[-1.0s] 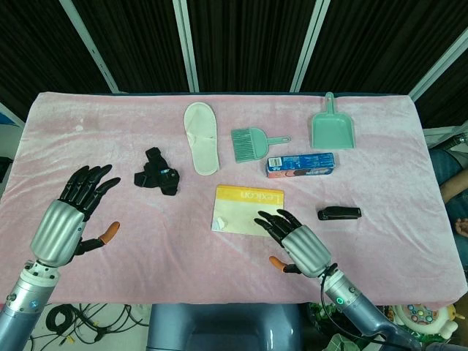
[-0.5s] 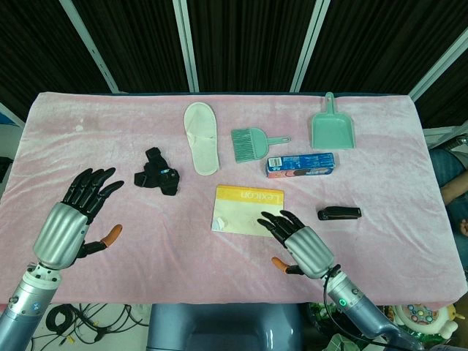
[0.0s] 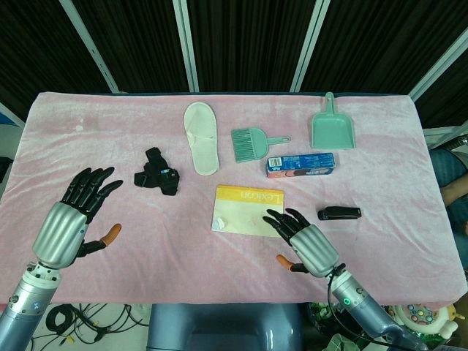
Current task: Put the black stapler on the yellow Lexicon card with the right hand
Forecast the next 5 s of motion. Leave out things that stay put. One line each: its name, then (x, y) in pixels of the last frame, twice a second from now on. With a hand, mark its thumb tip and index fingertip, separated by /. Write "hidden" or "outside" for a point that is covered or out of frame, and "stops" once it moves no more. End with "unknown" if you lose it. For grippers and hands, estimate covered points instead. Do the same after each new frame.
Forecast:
black stapler: (339, 213) (339, 213) (339, 213) (339, 213) (339, 213) (339, 213) (339, 212) (322, 213) (282, 210) (248, 211) (249, 208)
left robot hand: (120, 224)/(122, 181) (112, 224)/(113, 181) (83, 229)/(81, 186) (81, 230)/(80, 188) (79, 228)/(77, 187) (77, 227)/(73, 185) (73, 225)/(69, 184) (73, 225)/(69, 184) (70, 224)/(64, 182) (66, 221)/(59, 179) (65, 221)/(58, 179)
right robot hand: (278, 256)/(263, 217) (299, 243)/(288, 203) (339, 228)/(334, 191) (346, 225)/(342, 196) (342, 222)/(339, 197) (341, 221)/(337, 200) (337, 218)/(337, 205) (322, 218)/(321, 205) (282, 215)/(279, 202) (247, 216)/(245, 203) (250, 211)/(249, 195)

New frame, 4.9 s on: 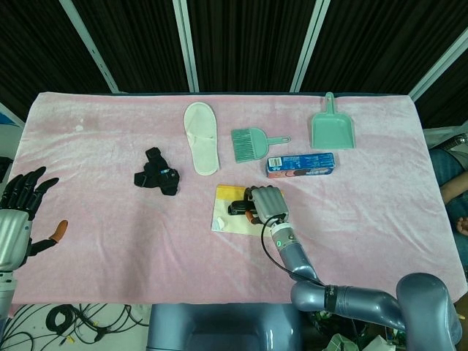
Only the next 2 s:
left robot hand: (66, 221)/(58, 178) (64, 222)/(56, 179) (61, 224)/(54, 183) (59, 231)/(53, 191) (58, 236)/(53, 197)
right robot hand: (247, 212)/(246, 200) (262, 208)/(260, 175) (316, 210)/(315, 167) (373, 229)/(377, 186) (397, 245)/(407, 203)

